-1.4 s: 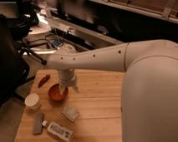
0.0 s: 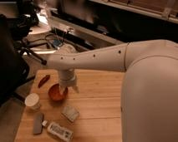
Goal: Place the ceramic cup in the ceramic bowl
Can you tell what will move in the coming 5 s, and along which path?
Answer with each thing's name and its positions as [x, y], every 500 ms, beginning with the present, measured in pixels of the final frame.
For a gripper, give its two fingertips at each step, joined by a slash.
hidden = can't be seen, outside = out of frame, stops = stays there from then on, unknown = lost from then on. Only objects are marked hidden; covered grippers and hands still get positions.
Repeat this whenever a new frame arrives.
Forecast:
robot's right gripper: [64, 94]/[81, 92] [64, 94]/[81, 92] [64, 94]/[81, 92] [64, 94]/[81, 92] [64, 94]/[81, 92] [64, 94]/[81, 92] [64, 94]/[81, 92] [64, 94]/[81, 92] [64, 93]/[82, 92] [51, 94]/[69, 89] [32, 101]/[50, 93]

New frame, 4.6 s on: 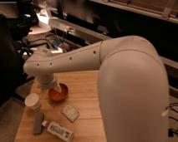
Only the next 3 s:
white ceramic cup: [33, 102] [33, 102] [33, 102] [33, 102] [40, 96] [47, 91] [54, 86]
robot's right gripper: [47, 96]/[64, 90] [30, 102]/[47, 94] [27, 104]/[43, 95] [32, 103]/[45, 96] [39, 97]/[42, 96] [54, 86]/[55, 86] [61, 85]/[64, 84]

